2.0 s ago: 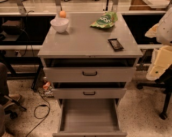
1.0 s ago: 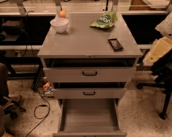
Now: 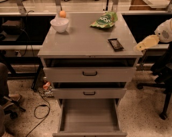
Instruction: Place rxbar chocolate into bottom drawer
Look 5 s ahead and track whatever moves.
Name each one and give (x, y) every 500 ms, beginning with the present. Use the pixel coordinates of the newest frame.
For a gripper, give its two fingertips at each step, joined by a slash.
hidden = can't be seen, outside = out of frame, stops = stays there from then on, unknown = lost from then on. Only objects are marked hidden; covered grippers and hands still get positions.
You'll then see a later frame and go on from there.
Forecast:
robot gripper with yellow fingers: (135, 49)/(160, 34) (126, 50)/(153, 37) (116, 49)/(143, 38) (105, 48)/(131, 38) (99, 47)/(124, 38) (98, 45)/(124, 39) (100, 44)/(124, 40) (106, 43)/(120, 41) (110, 43)/(117, 41) (110, 43)/(117, 41) (114, 42)/(121, 41)

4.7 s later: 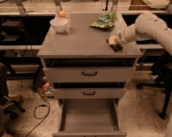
black rxbar chocolate bar: (114, 44) (121, 44) (127, 44) (128, 54) (128, 63) (133, 68) (134, 78) (132, 87) (128, 96) (121, 109) (113, 122)
robot gripper with yellow fingers: (110, 43)/(116, 41) (116, 42)/(123, 40) (122, 41)/(129, 39) (121, 50)/(129, 48) (121, 59)/(128, 57) (126, 64)/(133, 61) (127, 74)/(134, 71) (126, 83)/(133, 80) (122, 92)/(128, 89) (115, 105)/(121, 103) (108, 119)/(114, 116)

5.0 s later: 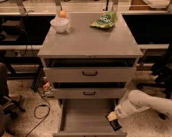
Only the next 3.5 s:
black rxbar chocolate bar: (113, 122) (105, 124) (97, 126) (87, 128) (79, 128) (75, 124) (73, 124) (73, 121)
robot gripper with yellow fingers: (108, 119)/(114, 116) (101, 121)/(106, 119) (93, 123)/(98, 121) (84, 125)/(89, 123) (76, 124)/(81, 123) (72, 121)/(77, 120) (69, 118)/(79, 116) (67, 117)/(83, 113)

